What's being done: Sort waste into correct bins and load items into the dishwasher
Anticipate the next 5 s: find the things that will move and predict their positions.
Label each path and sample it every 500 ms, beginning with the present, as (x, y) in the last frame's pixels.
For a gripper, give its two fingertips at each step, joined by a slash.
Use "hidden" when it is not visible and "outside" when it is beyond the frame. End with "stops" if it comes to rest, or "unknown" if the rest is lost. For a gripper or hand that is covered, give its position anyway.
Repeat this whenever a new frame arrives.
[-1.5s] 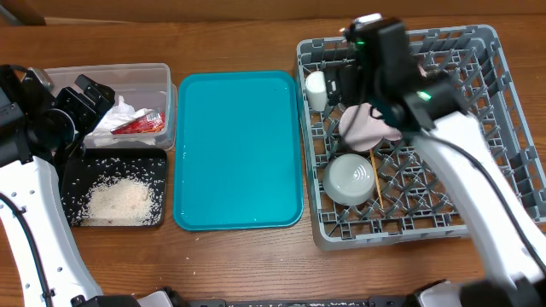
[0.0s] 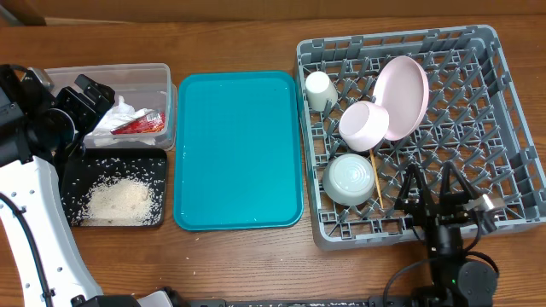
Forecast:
robot's left gripper: (87, 127)/(112, 91) (87, 127)/(112, 91) (87, 127)/(112, 91) (89, 127)/(115, 91) (158, 114)/(200, 98) (142, 181)/(192, 180) (152, 166)/(197, 171) (151, 170)/(193, 171) (151, 181)/(196, 180) stops
robot's right gripper: (412, 165)/(448, 162) (394, 172)/(430, 174) stops

